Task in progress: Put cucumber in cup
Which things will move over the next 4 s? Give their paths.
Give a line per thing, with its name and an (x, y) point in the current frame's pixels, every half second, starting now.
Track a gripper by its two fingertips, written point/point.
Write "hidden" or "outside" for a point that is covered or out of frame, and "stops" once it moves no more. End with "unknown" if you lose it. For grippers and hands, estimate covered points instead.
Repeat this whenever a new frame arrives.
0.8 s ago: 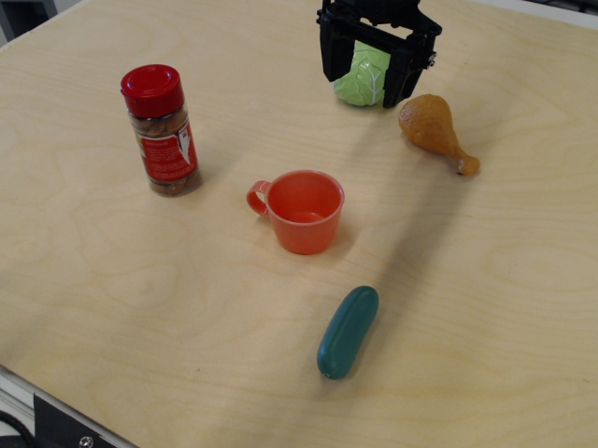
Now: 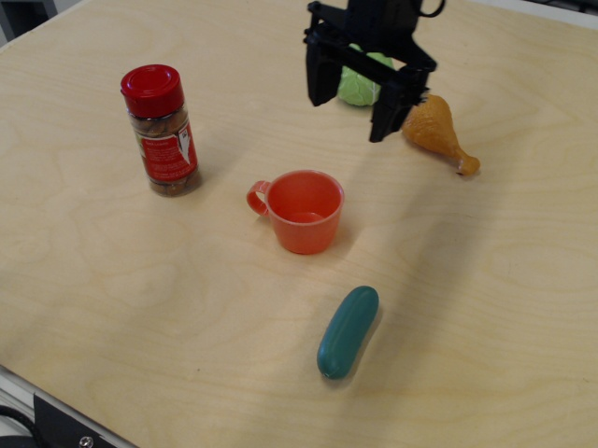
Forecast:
teal toy cucumber: (348, 332) (348, 332) (348, 332) (348, 332) (355, 339) (342, 315) (324, 234) (313, 180) (304, 175)
black robot gripper: (316, 105)/(375, 141) (319, 175)/(385, 223) (300, 271)/(368, 326) (302, 322)/(366, 378) (327, 343)/(375, 385) (319, 328)/(355, 354) (298, 247)/(335, 270) (288, 192)/(324, 213) (281, 172)/(320, 195)

